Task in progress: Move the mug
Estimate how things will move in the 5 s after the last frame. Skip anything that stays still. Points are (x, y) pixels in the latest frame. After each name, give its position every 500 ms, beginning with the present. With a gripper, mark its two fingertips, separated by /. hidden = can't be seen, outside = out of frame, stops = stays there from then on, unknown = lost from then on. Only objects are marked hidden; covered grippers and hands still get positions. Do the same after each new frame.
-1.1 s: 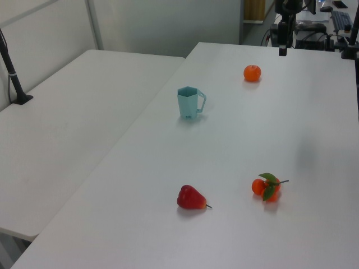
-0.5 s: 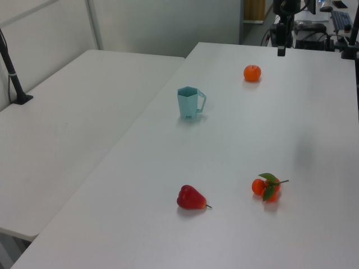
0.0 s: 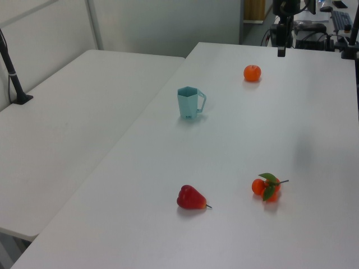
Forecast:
light blue hexagonal mug: (190, 102) (190, 102) (190, 102) (190, 102) (190, 102) (190, 102) (189, 102) (189, 103) (189, 102) (188, 91) (216, 79)
gripper: (286, 44)/(281, 56) (282, 44)/(279, 56) (265, 44)/(260, 55) (234, 62)/(228, 73) (218, 79)/(212, 91) (209, 94)/(203, 106) (205, 99)/(201, 108) (204, 104)/(202, 109) (203, 104)/(201, 108) (203, 95)/(200, 98) (232, 82)/(230, 86)

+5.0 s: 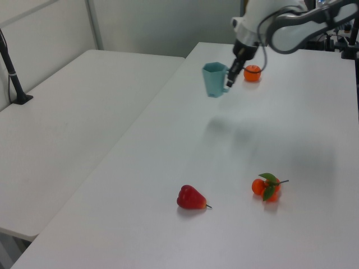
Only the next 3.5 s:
light blue hexagonal mug: (215, 79) (246, 95) (257, 110) (255, 115) (257, 118) stops
gripper: (232, 82)/(229, 85) (267, 98)/(265, 102) (275, 110)/(274, 113) (271, 117)/(269, 120) (277, 120)/(274, 126) (281, 111)/(276, 122) (277, 78)/(270, 93) (275, 42)/(267, 53)

